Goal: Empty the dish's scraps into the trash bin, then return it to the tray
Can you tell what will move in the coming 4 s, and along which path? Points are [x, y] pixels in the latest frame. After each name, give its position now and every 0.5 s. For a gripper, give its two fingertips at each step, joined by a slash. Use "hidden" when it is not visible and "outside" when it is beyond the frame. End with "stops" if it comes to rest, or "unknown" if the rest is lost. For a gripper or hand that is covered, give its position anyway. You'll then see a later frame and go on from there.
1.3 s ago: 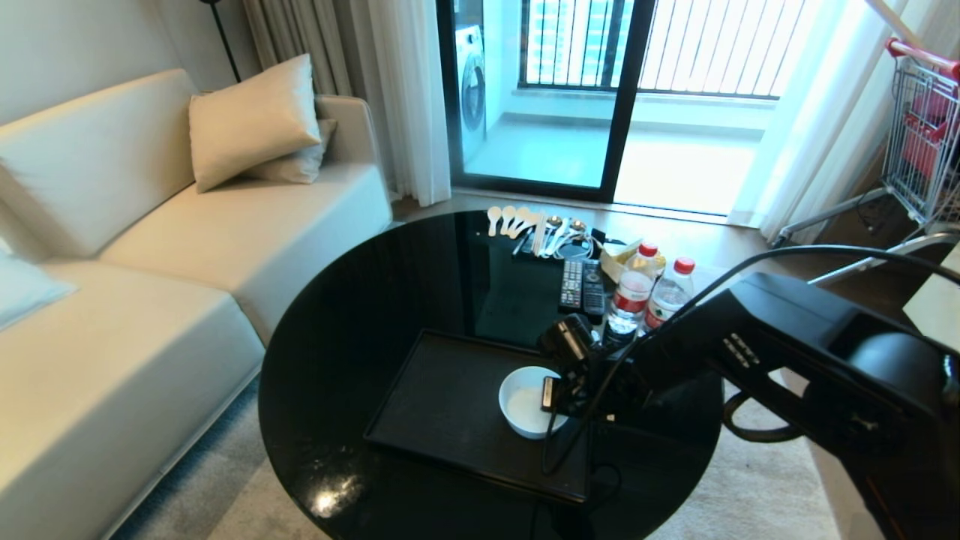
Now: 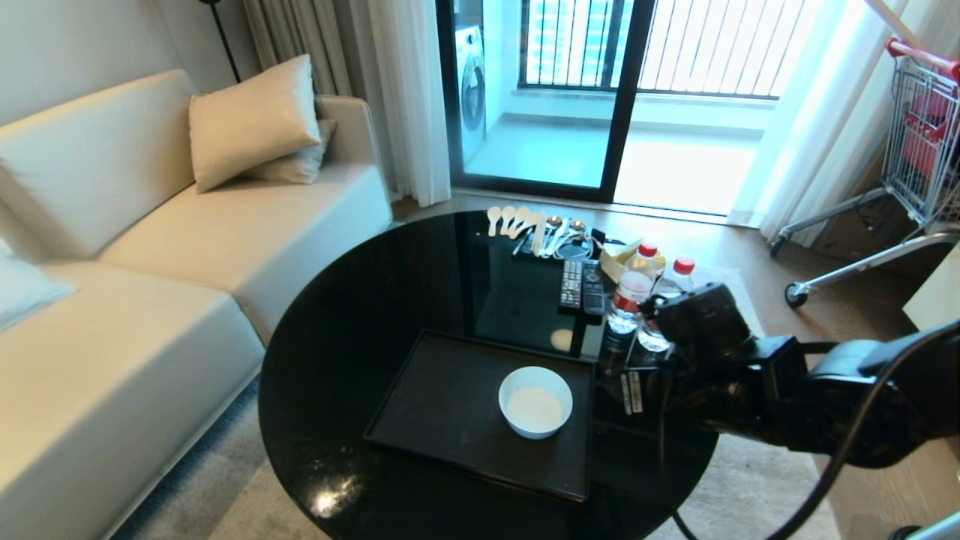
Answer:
robot's right gripper: [611, 386]/[659, 383] [719, 367]/[721, 367] [887, 355]/[890, 355] outside outside outside outside stops

